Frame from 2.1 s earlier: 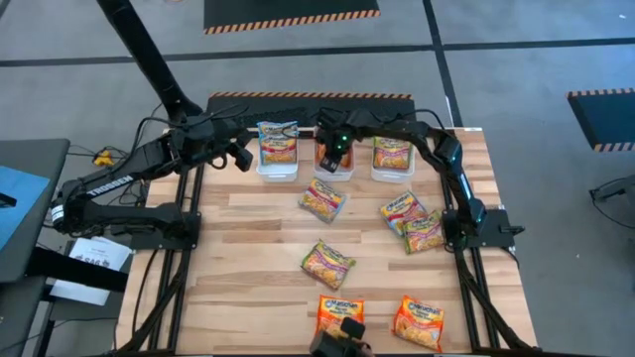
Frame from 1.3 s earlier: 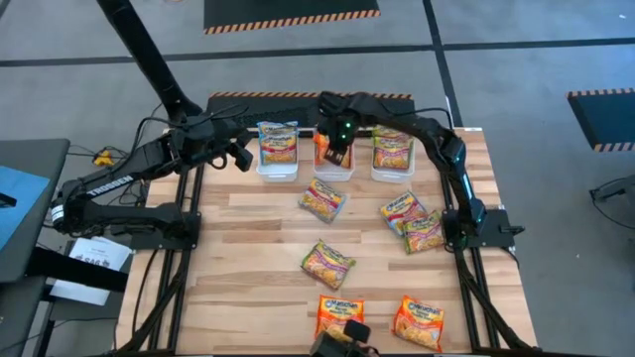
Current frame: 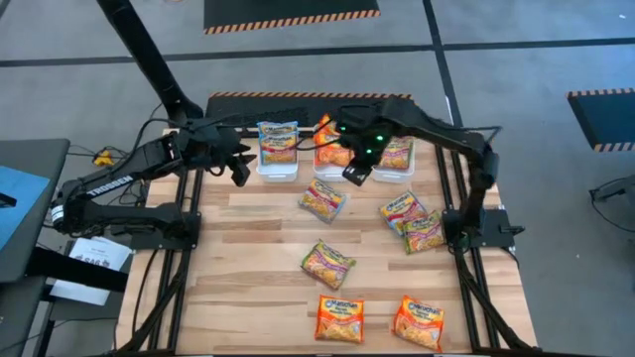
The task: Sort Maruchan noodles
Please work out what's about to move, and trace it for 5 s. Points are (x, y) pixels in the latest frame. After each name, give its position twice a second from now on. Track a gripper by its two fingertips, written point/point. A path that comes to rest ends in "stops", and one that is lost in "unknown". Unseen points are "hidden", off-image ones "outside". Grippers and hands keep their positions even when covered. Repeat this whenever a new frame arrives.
green noodle packet: (328, 265) (328, 265) (328, 265) (328, 265) (328, 265) (328, 268) (326, 270) (326, 261) (336, 224) (356, 182) (378, 154)
robot's left gripper: (251, 148)/(256, 155) (255, 155)/(259, 163) (256, 156)/(259, 164) (257, 161)/(259, 169) (254, 164)/(257, 172) (253, 165)/(256, 173) (253, 166)/(255, 174) (253, 165)/(255, 173) stops
robot's right gripper: (358, 176)/(362, 170) (388, 187)/(395, 183) (389, 222)/(396, 219) (351, 242)/(359, 235) (336, 258)/(345, 250) (335, 267)/(344, 260) (336, 270)/(339, 268) (333, 263)/(333, 263) (349, 229)/(349, 229) (370, 180)/(370, 180) (389, 139)/(389, 138)

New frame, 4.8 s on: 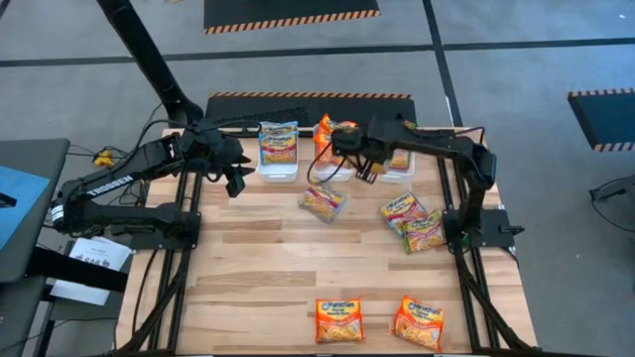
green noodle packet: (371, 159) (388, 146) (392, 147) (392, 150) (394, 151) stops
robot's left gripper: (251, 161)/(254, 169) (249, 156)/(252, 164) (251, 143)/(256, 152) (250, 140)/(255, 148) (250, 139)/(254, 147) (250, 139)/(254, 147) (249, 138)/(254, 146) (249, 138)/(254, 145) (251, 135)/(256, 142) stops
robot's right gripper: (381, 151)/(381, 151) (399, 130)/(399, 130) (405, 138)/(405, 138) (402, 139)/(402, 139) (407, 142)/(407, 141) (406, 143)/(408, 138) (397, 164)/(400, 160) (392, 172)/(395, 169) (392, 168)/(395, 164) (391, 162)/(393, 159) (389, 161)/(392, 157)

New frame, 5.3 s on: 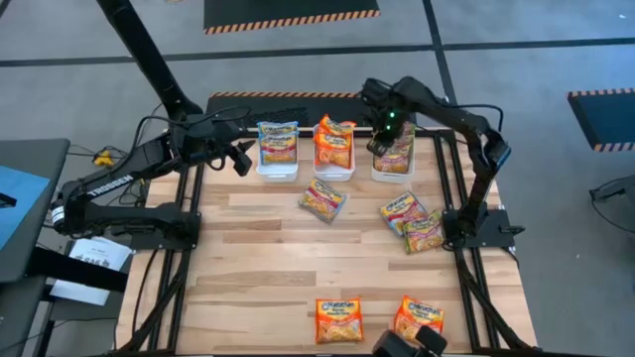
blue noodle packet: (322, 200) (322, 200) (322, 200) (322, 200) (322, 200) (322, 200) (323, 200) (330, 202) (335, 204) (332, 211) (323, 210)
robot's left gripper: (248, 133)/(254, 140) (250, 142)/(255, 150) (273, 171)/(277, 178) (282, 185)/(288, 189) (292, 192)/(300, 195) (298, 189)/(307, 191) (304, 194)/(312, 196) (309, 203)/(317, 203) (313, 209)/(313, 209) (318, 210)/(318, 210) (311, 199)/(311, 199)
robot's right gripper: (384, 147)/(387, 143) (380, 149)/(384, 145) (377, 165)/(380, 161) (377, 183)/(381, 179) (378, 184)/(381, 179) (379, 183)/(380, 177) stops

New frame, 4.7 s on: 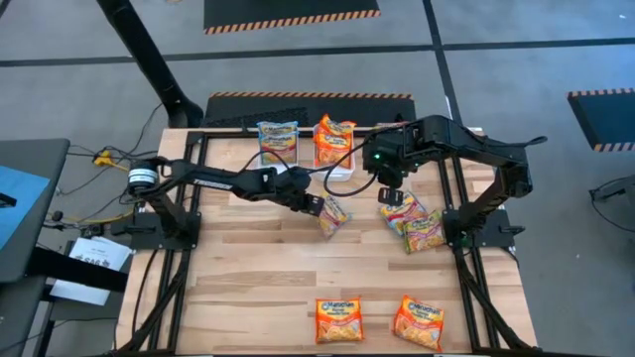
blue noodle packet: (330, 214) (320, 209) (317, 215) stops
robot's left gripper: (316, 206)/(317, 206) (309, 201)/(309, 201) (298, 201)/(298, 201) (299, 198)/(300, 199) (298, 189)/(302, 192) (294, 190)/(301, 193) (290, 199)/(299, 200) (296, 206)/(304, 207) (303, 213)/(311, 213) (307, 217)/(308, 218) (313, 215)/(313, 215)
robot's right gripper: (379, 179)/(379, 173) (379, 179)/(379, 173) (375, 178)/(376, 172) (370, 177)/(372, 172) stops

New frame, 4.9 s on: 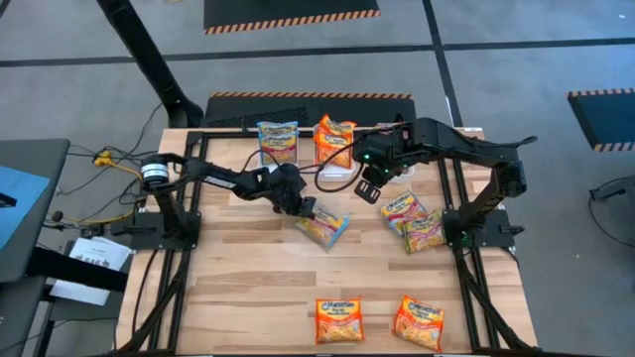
blue noodle packet: (322, 225) (307, 195) (292, 166) (279, 142) (275, 144) (278, 147) (281, 151) (284, 154) stops
robot's left gripper: (313, 217)/(313, 217) (304, 191)/(304, 191) (275, 141)/(275, 141) (267, 137)/(267, 137) (263, 140)/(263, 140) (270, 147)/(270, 147) (271, 147)/(274, 146) (270, 147)/(275, 146) (267, 140)/(270, 139) (268, 128)/(271, 128) (253, 159)/(259, 161)
robot's right gripper: (365, 179)/(368, 174) (364, 177)/(367, 172) (361, 175)/(364, 170) (362, 166)/(366, 161) stops

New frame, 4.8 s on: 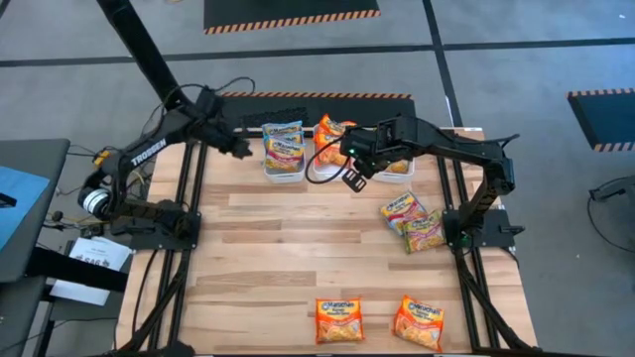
robot's left gripper: (247, 152)/(253, 154) (258, 157)/(264, 159) (266, 158)/(271, 160) (268, 158)/(274, 160) (273, 163)/(279, 164) (265, 159)/(271, 161) (268, 157)/(273, 158) (258, 150)/(264, 151) (259, 145)/(264, 146) (267, 156)/(271, 156) (278, 177)/(280, 180)
robot's right gripper: (360, 168)/(364, 164) (358, 167)/(362, 163) (358, 167)/(362, 163) (358, 167)/(362, 163) (358, 167)/(362, 163) (358, 167)/(362, 163) (359, 168)/(363, 163) (360, 168)/(364, 163) (375, 174)/(378, 169) (385, 174)/(389, 168) (405, 196)/(411, 184)

